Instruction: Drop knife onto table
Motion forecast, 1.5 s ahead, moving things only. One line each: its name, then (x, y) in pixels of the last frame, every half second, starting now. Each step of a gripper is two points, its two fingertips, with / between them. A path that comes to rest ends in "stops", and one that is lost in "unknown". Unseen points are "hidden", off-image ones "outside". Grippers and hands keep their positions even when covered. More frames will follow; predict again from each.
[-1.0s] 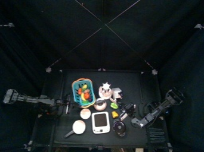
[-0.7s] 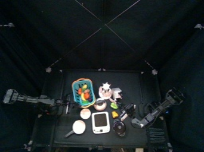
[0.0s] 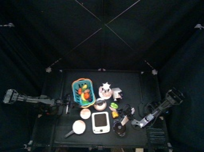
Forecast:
pink toy knife: (116, 111) (123, 115) (125, 116) (126, 116)
right gripper: (116, 111)/(117, 109) (122, 113)/(123, 112) (124, 114)/(124, 113) (124, 114)/(125, 113)

